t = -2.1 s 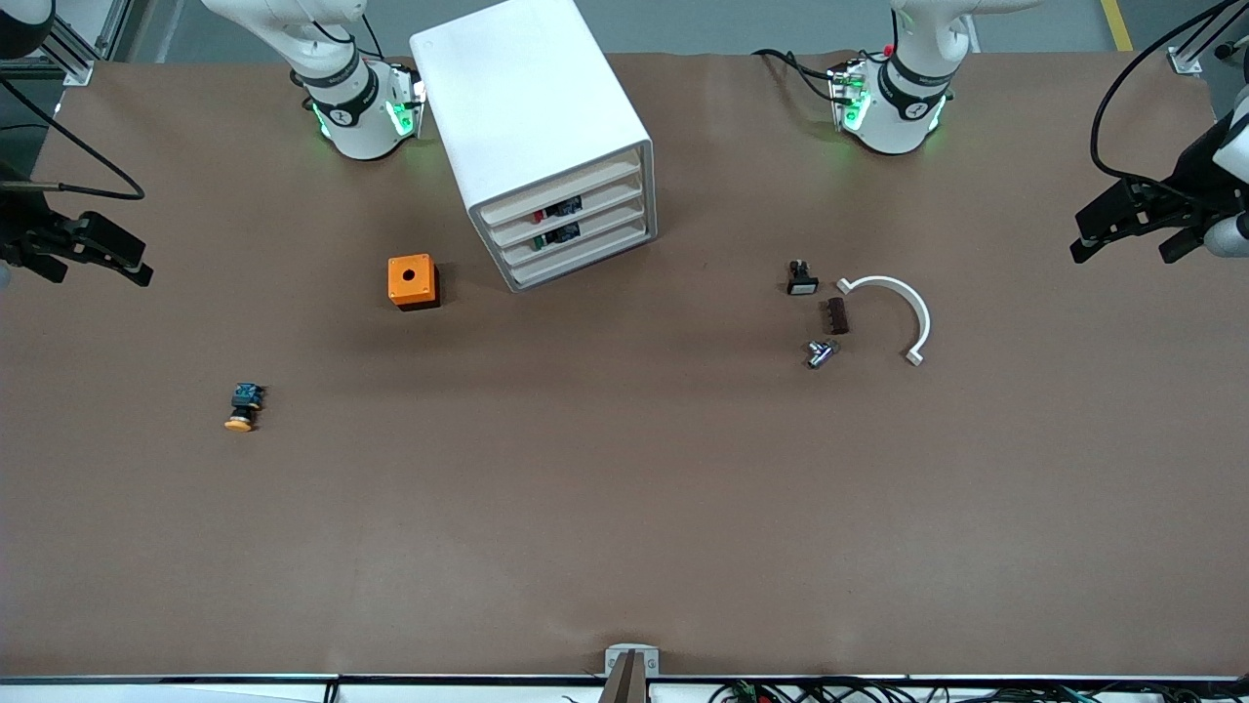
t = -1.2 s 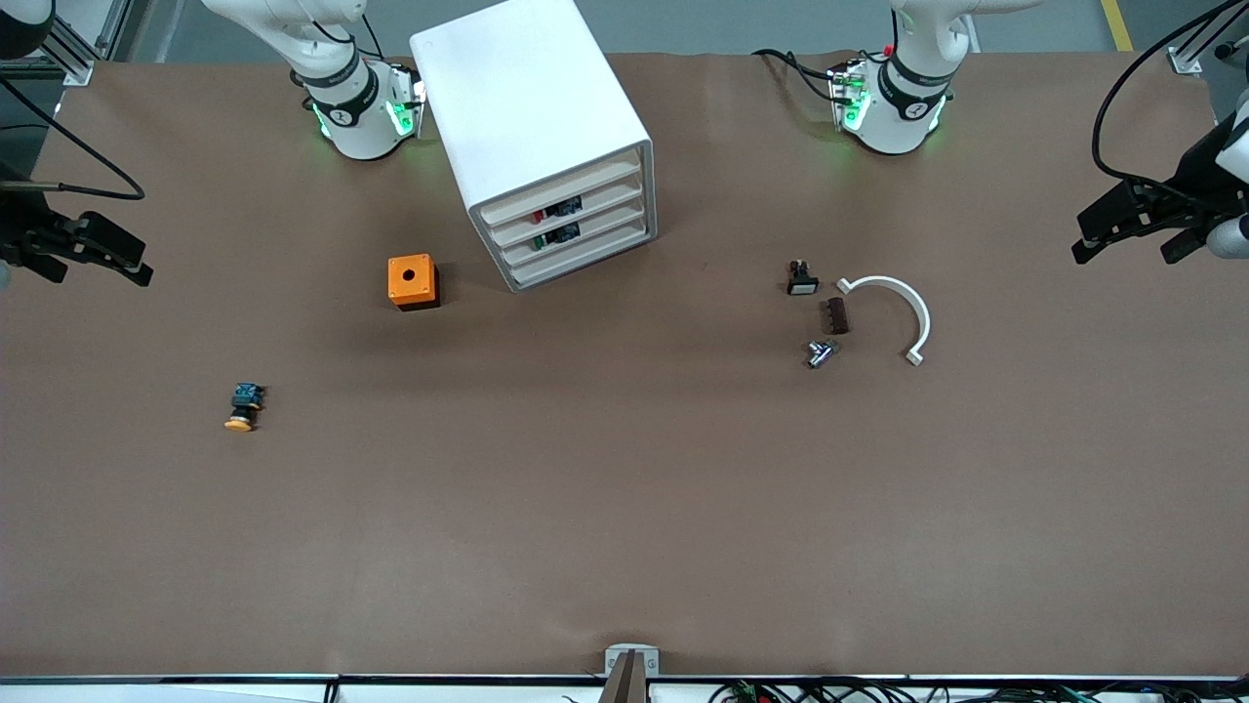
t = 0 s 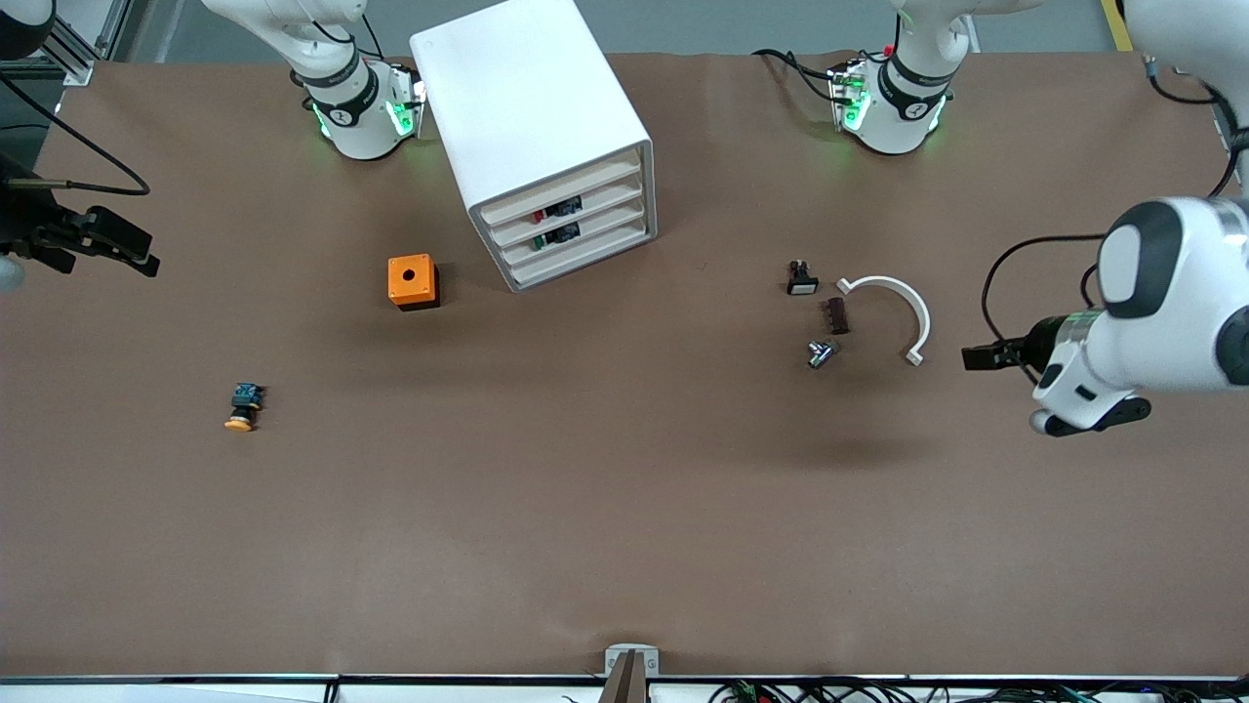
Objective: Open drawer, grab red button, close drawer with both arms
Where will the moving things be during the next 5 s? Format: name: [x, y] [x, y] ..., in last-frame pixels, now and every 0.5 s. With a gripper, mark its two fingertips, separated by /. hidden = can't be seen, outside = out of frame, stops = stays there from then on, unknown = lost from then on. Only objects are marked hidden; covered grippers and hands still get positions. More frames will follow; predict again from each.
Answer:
robot's left gripper: [967, 356]/[1026, 343] [895, 373]/[949, 350] [814, 352]/[855, 310] [754, 329]/[773, 275] [693, 296]/[698, 248] [655, 266]/[657, 224] [637, 242]/[637, 221] [622, 219]/[622, 201] [614, 192]/[614, 179] [615, 188]/[615, 184] [621, 202]/[620, 198]
robot's right gripper: [75, 266]/[153, 269] [78, 265]/[155, 268] [79, 265]/[156, 268] [79, 265]/[157, 268] [84, 259]/[160, 265] [113, 256]/[184, 272] [163, 256]/[224, 280] [194, 251]/[250, 280] [209, 248]/[264, 280] [230, 251]/[279, 288] [271, 256]/[316, 298]

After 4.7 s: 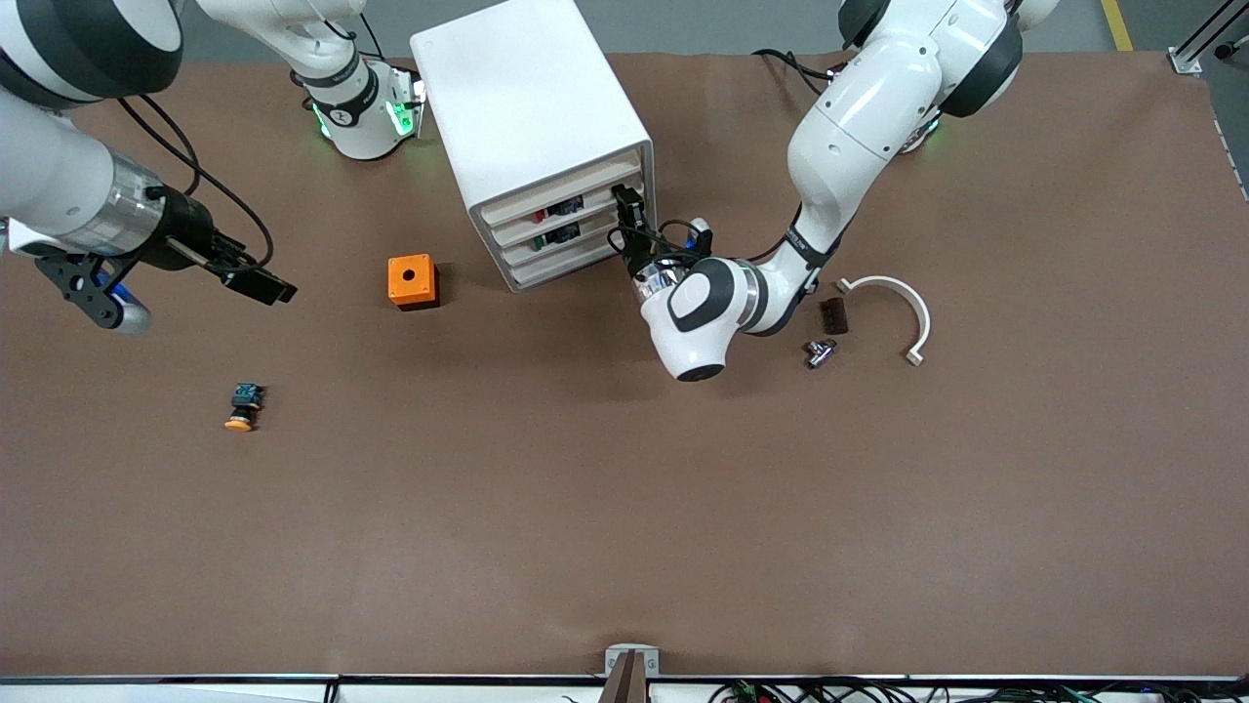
red push button: [558, 209] [572, 238] [584, 263] [587, 269] [587, 269] [587, 269] [587, 269] [586, 269] [584, 268] [578, 273] [514, 301]
white cabinet drawer: [546, 178] [560, 207] [572, 232] stops
robot's left gripper: [615, 190]/[615, 186] [626, 220]/[626, 215] [644, 256]/[643, 250] [643, 267]/[642, 252] [639, 304]/[652, 260] [644, 332]/[677, 286] [673, 374]/[711, 331] [703, 393]/[749, 358] [714, 403]/[764, 372] [673, 386]/[725, 360] [659, 371]/[710, 345]
robot's right gripper: [243, 253]/[291, 293] [290, 257]/[334, 302] [353, 262]/[390, 311] [420, 258]/[454, 310] [495, 258]/[525, 310] [551, 251]/[578, 297] [568, 241]/[596, 284] [577, 237]/[605, 278] [585, 246]/[603, 273] [588, 256]/[600, 274] [535, 276]/[549, 295]

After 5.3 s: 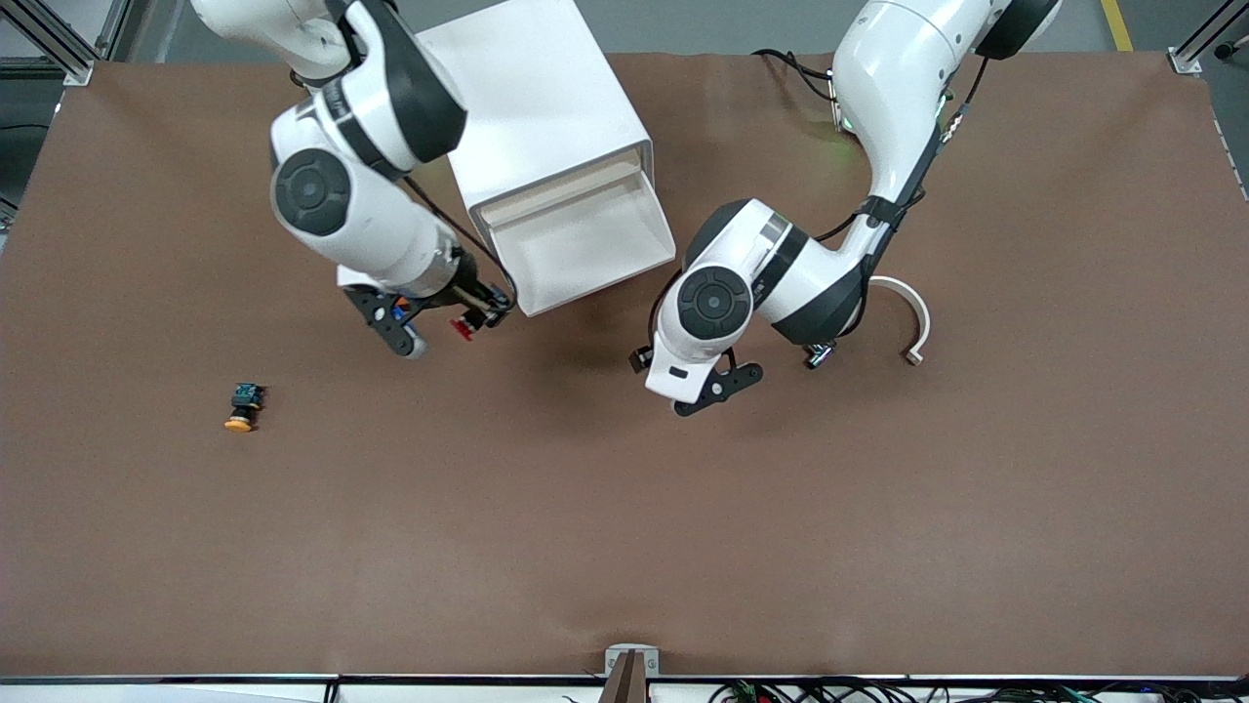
red push button: [476, 318] [392, 350] [314, 383] [296, 408] [277, 433] [285, 430] stops
white cabinet drawer: [576, 238] [576, 238] [576, 238] [572, 230] [568, 222] [558, 201] [549, 183] stops
robot's left gripper: [651, 360]/[701, 335] [623, 332]/[674, 312] [611, 318]/[662, 300] [603, 309]/[655, 292] [584, 287]/[635, 272] [565, 263]/[615, 248] [555, 251]/[605, 236] [551, 246]/[600, 229] stops
robot's right gripper: [486, 293]/[503, 311] [397, 322]/[418, 335] [314, 359]/[337, 367] [274, 403]/[296, 406] [269, 417]/[290, 419] [279, 416]/[300, 418] [275, 414]/[305, 417] [253, 421]/[301, 425] [211, 418]/[264, 422] [170, 383]/[229, 386] [132, 333]/[198, 335]

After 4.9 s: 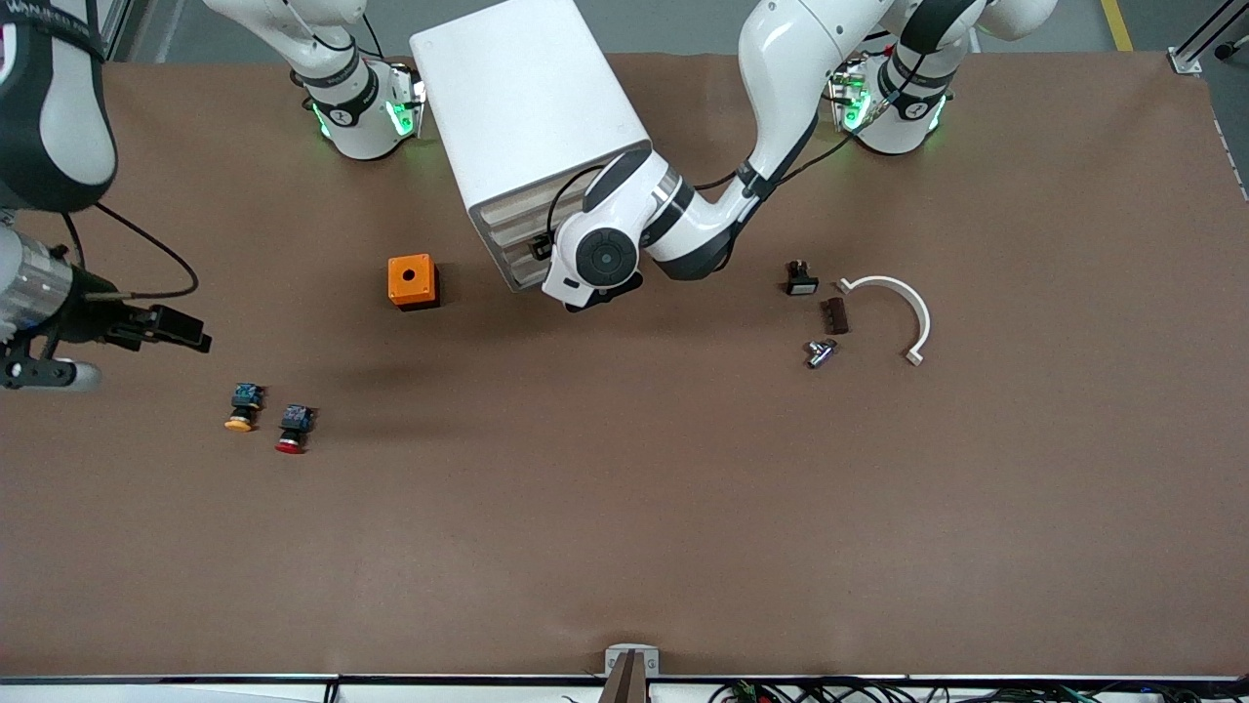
robot's left gripper: [546, 239]/[594, 220] [563, 279]/[611, 255] [661, 367]/[707, 333] [726, 406]/[768, 367] [747, 408]/[792, 371] [864, 349]/[926, 332] [965, 292]/[1031, 288] [998, 276]/[1067, 275] [1053, 298]/[1128, 295] [1075, 296]/[1154, 293] [1066, 278]/[1145, 275]
robot's right gripper: [140, 343]/[204, 344] [111, 303]/[180, 303] [106, 293]/[178, 292] [82, 289]/[159, 288] [66, 280]/[144, 282] [38, 264]/[121, 265] stops

